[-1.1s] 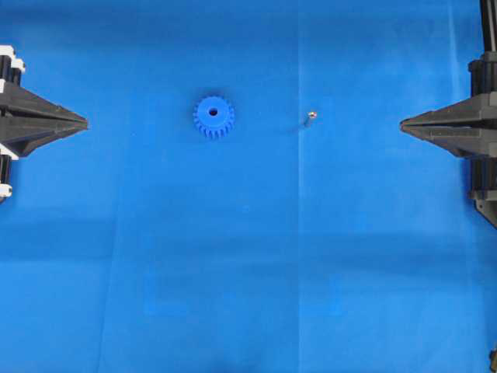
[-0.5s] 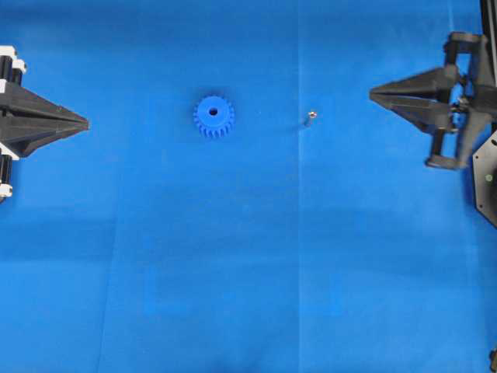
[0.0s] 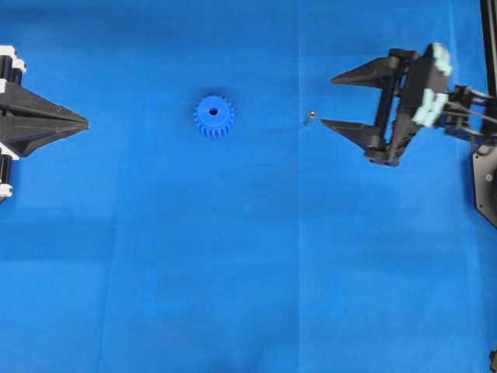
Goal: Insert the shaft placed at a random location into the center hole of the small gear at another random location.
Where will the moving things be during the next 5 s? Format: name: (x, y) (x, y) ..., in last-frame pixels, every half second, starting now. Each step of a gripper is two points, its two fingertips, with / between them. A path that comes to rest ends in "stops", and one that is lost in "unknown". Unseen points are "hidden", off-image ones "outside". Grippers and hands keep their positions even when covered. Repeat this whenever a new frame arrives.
small metal shaft: (310, 118) (310, 118) (309, 118) (308, 115) (307, 112) (302, 107) (254, 100) (210, 94) (209, 101) stops
robot's right gripper: (319, 118)/(330, 79) (300, 127)/(312, 93) (305, 117)/(307, 111) (303, 117)/(305, 112) (306, 111)/(307, 106) (304, 107)/(306, 102) (246, 98)/(248, 93) (203, 89)/(204, 84) (203, 98)/(205, 93) (204, 104)/(206, 98) (203, 99)/(204, 94)

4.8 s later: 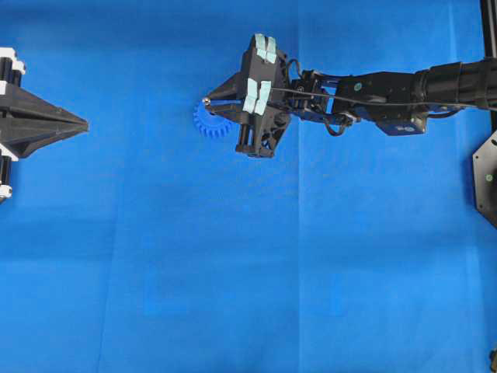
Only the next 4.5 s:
small metal shaft: (207, 105) (207, 97) (209, 106) (212, 110) (210, 111) (210, 113) stops
robot's right gripper: (204, 103)/(205, 98) (202, 94)/(203, 89) (204, 104)/(205, 99) (205, 109)/(207, 105) (206, 113)/(207, 109) (206, 114)/(208, 108) (204, 133)/(217, 90) (214, 113)/(227, 63) (243, 116)/(255, 65) (325, 120)/(335, 66)

